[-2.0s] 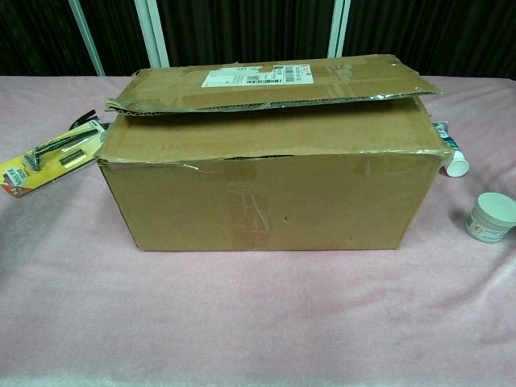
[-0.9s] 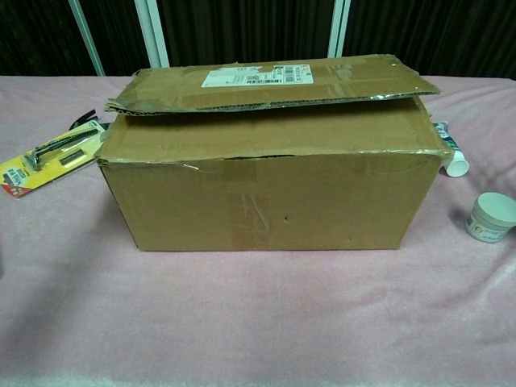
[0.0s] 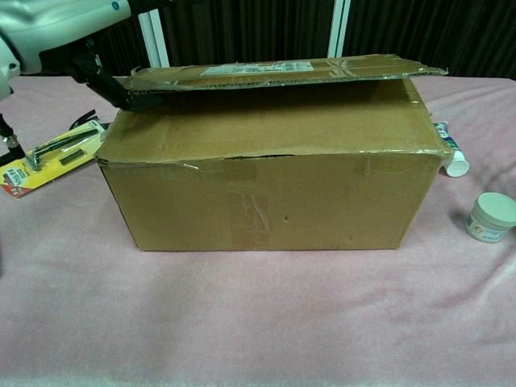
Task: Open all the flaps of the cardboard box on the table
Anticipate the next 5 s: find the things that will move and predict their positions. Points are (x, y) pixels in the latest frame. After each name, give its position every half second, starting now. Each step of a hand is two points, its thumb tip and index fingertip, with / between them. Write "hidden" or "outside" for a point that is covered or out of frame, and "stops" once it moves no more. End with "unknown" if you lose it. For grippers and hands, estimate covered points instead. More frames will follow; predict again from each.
brown cardboard box: (271, 152) (269, 138) (269, 138) (269, 153) (269, 153) (269, 153) (269, 153) (269, 153) (270, 154) (270, 141) (270, 133)
left robot hand: (163, 100)/(205, 0) (175, 11)/(214, 0) outside (148, 3)/(189, 0) outside outside outside outside outside outside outside
right robot hand: outside outside outside outside outside outside (369, 37)/(337, 27) (360, 62)/(334, 60) (358, 70)/(339, 62) (350, 34)/(339, 23) (349, 1)/(339, 0)

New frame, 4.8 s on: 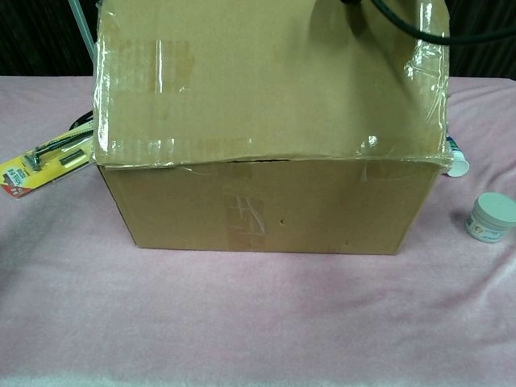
brown cardboard box: (270, 134) (270, 131) (270, 131) (268, 164) (271, 173) stops
left robot hand: outside outside outside outside outside outside (129, 63)/(198, 41) (242, 83)/(285, 103) (273, 94)/(288, 127) (268, 56)/(284, 89) (182, 0)/(199, 13)
right robot hand: (349, 1)/(339, 0) outside outside (433, 8)/(481, 31) outside outside outside outside outside outside outside

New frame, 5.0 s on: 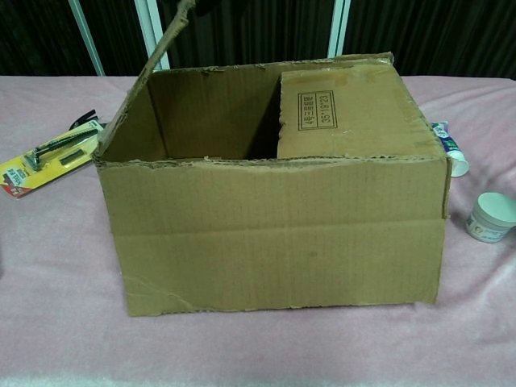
brown cardboard box: (270, 175) (265, 172) (261, 171) (267, 177) (267, 177) (267, 177) (267, 177) (267, 177) (267, 177) (272, 174) (282, 174)
right robot hand: outside outside outside outside outside outside outside (278, 107)/(264, 117) (275, 123)/(260, 132) (300, 111)/(284, 120) (327, 76)/(308, 81)

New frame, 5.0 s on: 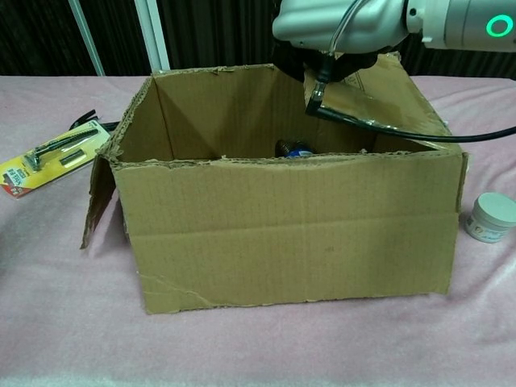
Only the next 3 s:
right robot hand: (327, 76)/(308, 81) (383, 37)/(363, 36) (427, 6)/(406, 0) outside outside outside outside

